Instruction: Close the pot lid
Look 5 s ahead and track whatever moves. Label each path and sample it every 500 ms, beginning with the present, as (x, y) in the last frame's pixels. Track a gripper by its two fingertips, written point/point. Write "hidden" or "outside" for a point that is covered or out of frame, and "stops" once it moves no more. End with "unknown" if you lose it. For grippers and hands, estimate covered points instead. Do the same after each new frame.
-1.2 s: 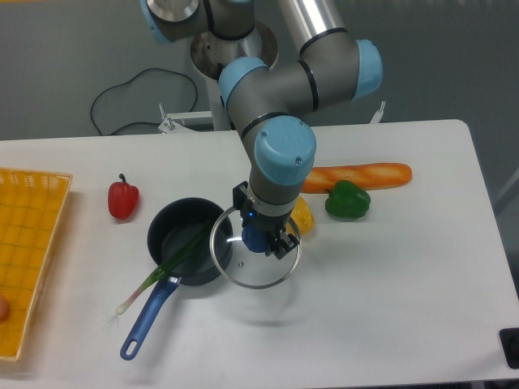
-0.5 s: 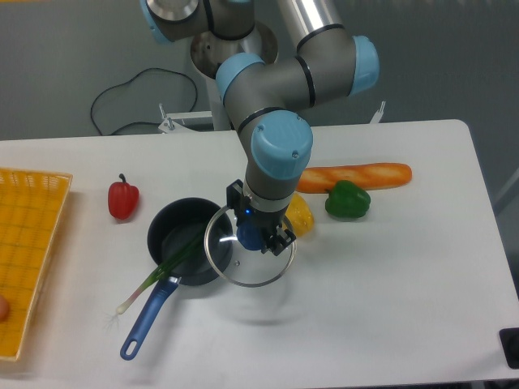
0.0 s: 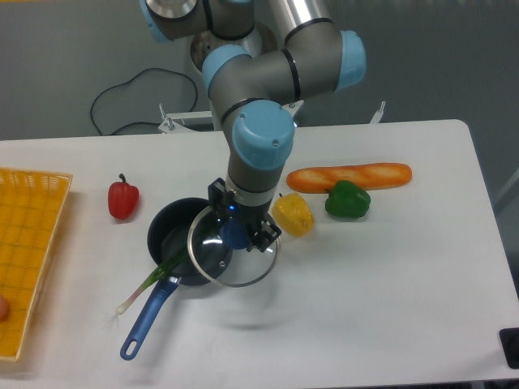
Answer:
glass lid with blue knob: (233, 245) (204, 240) (187, 238) (181, 238) (177, 236) (176, 236) (176, 236) (177, 236) (178, 236) stops
gripper: (251, 245)/(230, 227) (217, 238)/(196, 221) (198, 236)/(177, 220) (193, 238)/(173, 221) (189, 234)/(170, 217) (189, 236)/(170, 219) (188, 235)/(169, 219) (189, 236)/(170, 219) (192, 234)/(173, 218) stops

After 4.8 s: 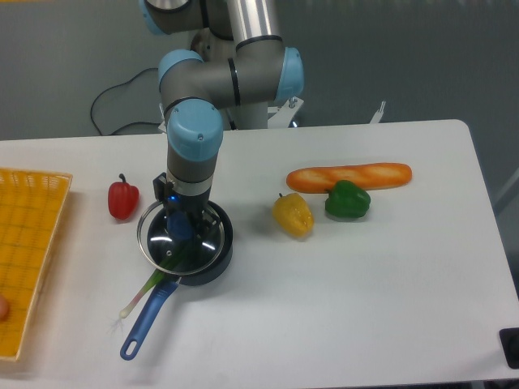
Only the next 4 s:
gripper: (193, 236)/(174, 219) (197, 236)/(177, 218) (199, 237)/(175, 216) (199, 237)/(176, 216) (209, 242)/(177, 213) (229, 239)/(196, 210) (265, 220)/(237, 186) (311, 197)/(285, 161) (345, 160)/(323, 123)

